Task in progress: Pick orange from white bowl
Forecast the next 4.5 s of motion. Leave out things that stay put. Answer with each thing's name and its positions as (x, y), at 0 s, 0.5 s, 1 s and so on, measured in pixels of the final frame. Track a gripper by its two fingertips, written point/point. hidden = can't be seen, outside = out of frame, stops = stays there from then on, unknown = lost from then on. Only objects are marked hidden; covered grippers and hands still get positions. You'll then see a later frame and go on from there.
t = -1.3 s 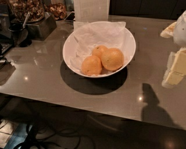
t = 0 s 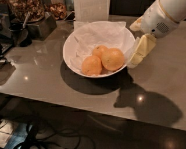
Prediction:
large orange: (112, 59) (112, 59) (112, 59) (112, 59) (112, 59) (112, 59) (113, 59) (114, 58) (119, 52) (126, 46)
robot gripper with yellow fingers: (130, 66)/(130, 28) (126, 67)/(129, 30) (120, 67)/(126, 33) (114, 68)/(121, 37) (111, 69)/(117, 42) (107, 71)/(112, 47) (107, 70)/(111, 49) (108, 68)/(113, 50) (112, 63)/(117, 45) (119, 58)/(123, 38)

